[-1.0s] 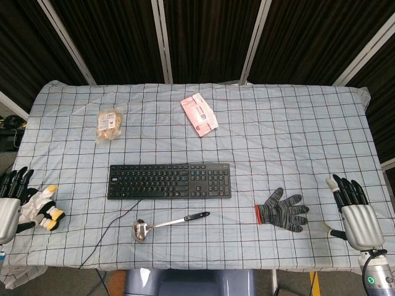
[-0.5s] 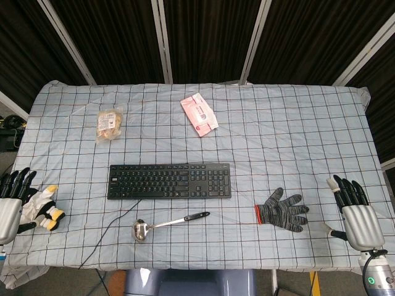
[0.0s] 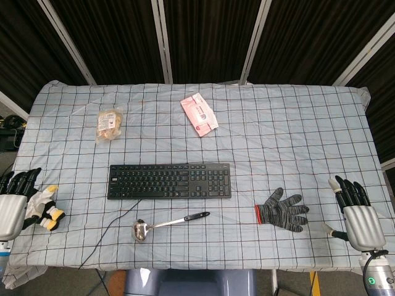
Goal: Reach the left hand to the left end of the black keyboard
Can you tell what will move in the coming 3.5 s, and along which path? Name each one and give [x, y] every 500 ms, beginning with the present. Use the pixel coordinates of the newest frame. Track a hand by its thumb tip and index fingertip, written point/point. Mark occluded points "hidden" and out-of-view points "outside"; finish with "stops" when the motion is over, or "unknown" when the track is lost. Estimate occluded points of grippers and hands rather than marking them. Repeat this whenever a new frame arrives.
left robot hand: [43, 205]/[39, 169] [75, 197]/[88, 170] [102, 199]/[113, 178] [116, 199]/[124, 183] [117, 198]/[124, 183] [121, 196]/[127, 183] stops

